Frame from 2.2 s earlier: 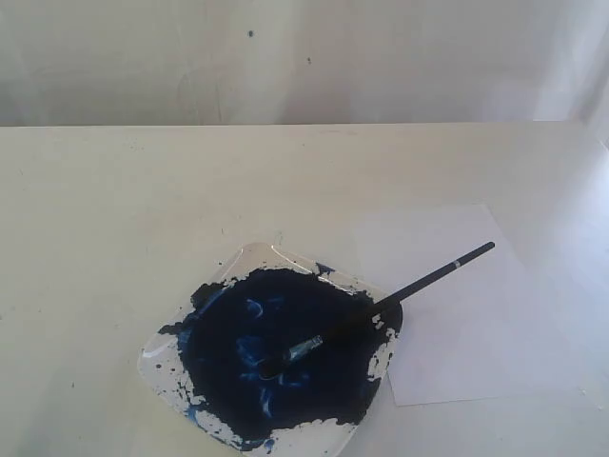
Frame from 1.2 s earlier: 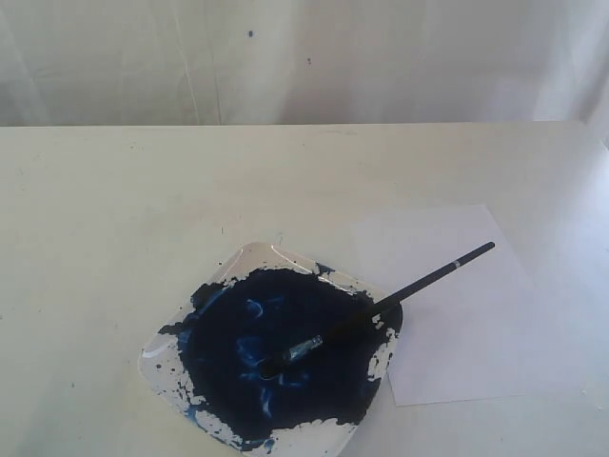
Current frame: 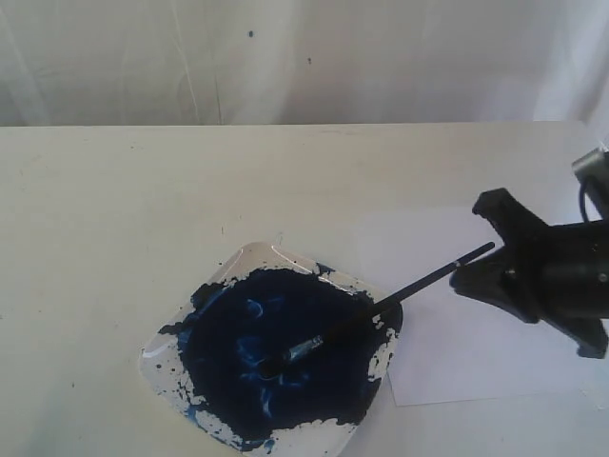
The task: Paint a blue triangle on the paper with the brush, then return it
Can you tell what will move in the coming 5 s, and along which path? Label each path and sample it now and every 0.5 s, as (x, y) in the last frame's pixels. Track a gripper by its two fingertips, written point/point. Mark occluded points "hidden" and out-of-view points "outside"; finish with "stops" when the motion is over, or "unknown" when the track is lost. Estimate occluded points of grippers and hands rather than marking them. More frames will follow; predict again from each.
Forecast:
black paintbrush: (378, 308) (378, 308) (378, 308) (375, 308) (373, 308) (373, 308) (373, 308) (373, 308) (374, 308) (363, 283) (322, 247)
robot's right gripper: (456, 283)/(457, 283) (443, 291)/(443, 292) (428, 264)/(440, 288) (423, 267)/(434, 290) (412, 274)/(423, 297) (412, 272)/(422, 296) (413, 276)/(420, 292) (413, 276)/(420, 292) (414, 279)/(418, 288) (413, 271)/(417, 280) (362, 174)/(366, 180)

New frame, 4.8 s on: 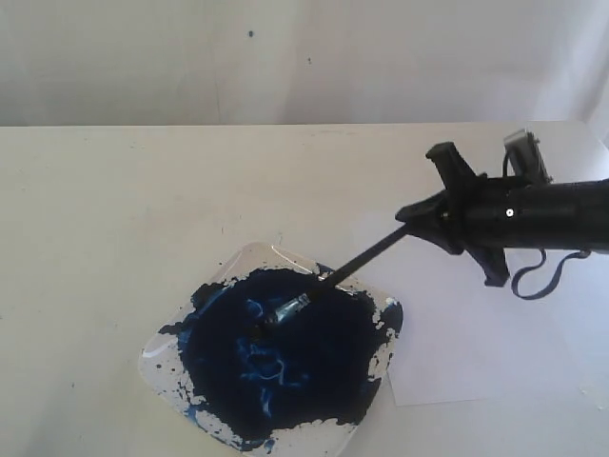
black paintbrush: (355, 264) (272, 221) (264, 188) (278, 203) (276, 173) (277, 150) (279, 120) (288, 113) (322, 93) (402, 49) (513, 51)
robot's left gripper: outside outside outside outside outside outside outside outside outside outside (240, 155)/(242, 157)
robot's right gripper: (401, 224)/(405, 232) (258, 190)/(263, 185) (236, 165)/(242, 159) (247, 188)/(252, 181) (245, 160)/(250, 153) (243, 124)/(250, 116) (243, 86)/(251, 79) (253, 79)/(262, 73) (283, 60)/(292, 57) outside outside

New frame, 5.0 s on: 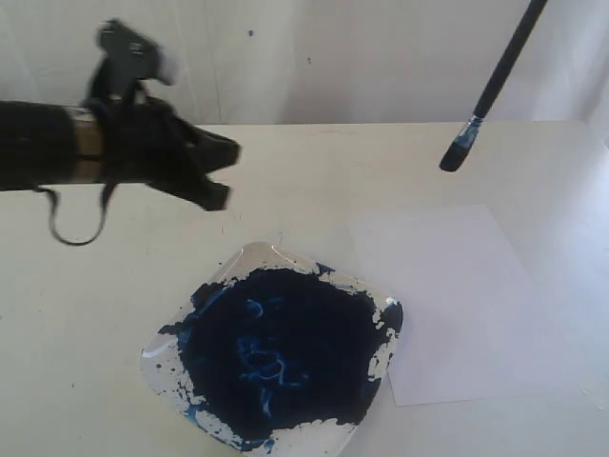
black paintbrush: (513, 51) (530, 88) (513, 98) (510, 100) (506, 101) (496, 101) (484, 102) (475, 104) (477, 114) (473, 123) (469, 132)
robot's left gripper: (240, 155)/(242, 157) (436, 252)/(438, 255) (449, 316)/(451, 319) (398, 190)/(400, 194) (413, 342)/(414, 346) (448, 371)/(449, 375) (433, 378)/(434, 382) (430, 389)/(431, 393) stops
robot's right gripper: outside (547, 4)/(556, 4) (529, 22)/(536, 23) (526, 24)/(534, 25) (526, 22)/(534, 23) (519, 32)/(526, 33) (495, 44)/(501, 43) (474, 51)/(481, 48) (467, 80)/(473, 78) (459, 97)/(465, 95) (458, 104)/(463, 102)

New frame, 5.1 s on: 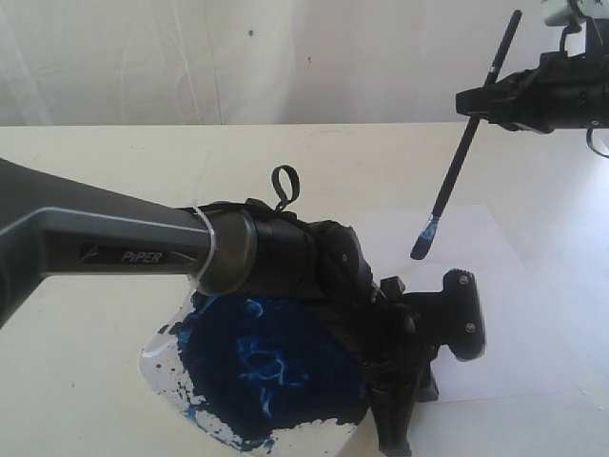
black paintbrush: (468, 134) (480, 138) (491, 142) (523, 136) (537, 116) (521, 128) (506, 140) (493, 144) (490, 146) (491, 150) (505, 156)
robot's right gripper: (458, 104)/(463, 102) (466, 113)/(473, 111) (479, 118)/(485, 115) (514, 115)/(521, 113) (523, 89)/(530, 87) (525, 68)/(534, 69) (503, 108)/(512, 108) (487, 114)/(496, 114) (484, 117)/(492, 117) (484, 118)/(492, 119) (497, 123)/(506, 124)

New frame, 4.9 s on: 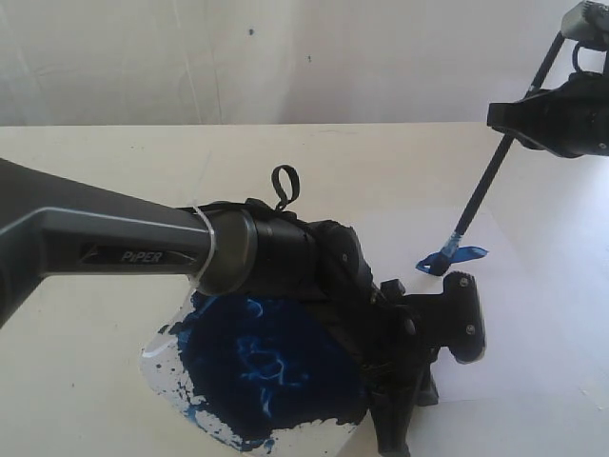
black paintbrush: (500, 153) (529, 168) (518, 160) (507, 152) (503, 152) (501, 153) (502, 156) (508, 162) (518, 167) (537, 170) (552, 166)
robot's right gripper: (494, 121)/(503, 122) (524, 131)/(534, 132) (539, 126)/(549, 127) (504, 113)/(513, 114) (492, 112)/(500, 113) (495, 118)/(504, 119) (497, 122)/(505, 124) (502, 133)/(511, 135) (511, 138)/(520, 139) (531, 141)/(541, 142) (550, 148)/(561, 148)

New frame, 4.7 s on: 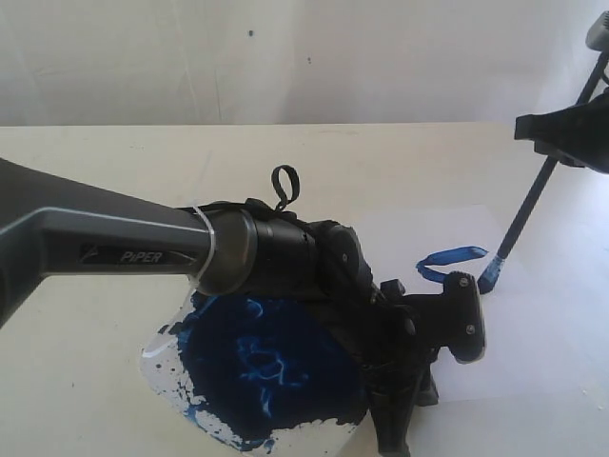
black paintbrush: (546, 170) (557, 162) (567, 155) (578, 147) (577, 148) (573, 151) (570, 155) (569, 157) (575, 163) (585, 171) (594, 179)
robot's right gripper: (539, 144)/(549, 145) (563, 148)/(574, 148) (590, 104)/(602, 105) (582, 115)/(592, 119) (582, 116)/(592, 120) (573, 127)/(583, 131) (569, 127)/(579, 130) (565, 136)/(575, 138) (567, 142)/(577, 144) (576, 153)/(587, 154) (583, 161)/(594, 162)

